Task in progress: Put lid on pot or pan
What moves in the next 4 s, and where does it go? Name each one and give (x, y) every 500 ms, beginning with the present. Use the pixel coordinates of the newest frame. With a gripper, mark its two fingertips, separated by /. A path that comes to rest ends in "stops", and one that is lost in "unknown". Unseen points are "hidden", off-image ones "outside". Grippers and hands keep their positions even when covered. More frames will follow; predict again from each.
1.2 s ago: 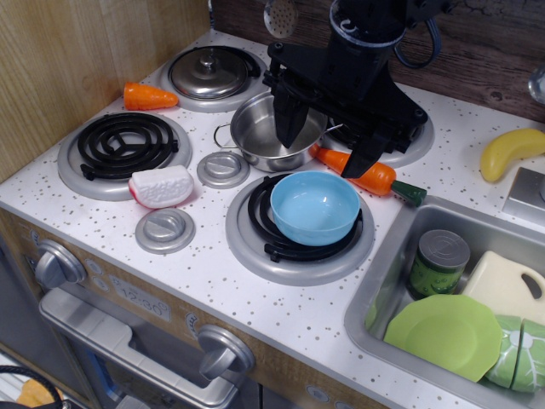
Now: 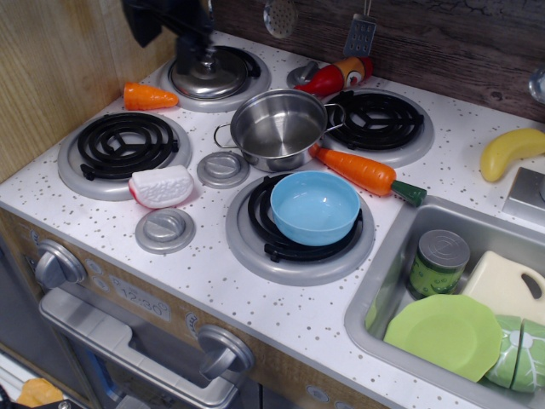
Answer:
metal pot lid: (209, 72) (209, 72) (209, 72) (209, 72) (209, 72) (202, 68) (198, 47) (225, 65) (261, 103)
black robot gripper: (142, 46)/(183, 73) (159, 48)/(186, 70) (183, 55)/(207, 77) (192, 57)/(215, 80) (204, 63)/(213, 73) (199, 58)/(208, 69) (196, 34)/(206, 43) (222, 52)/(233, 60) (256, 91)/(267, 99)

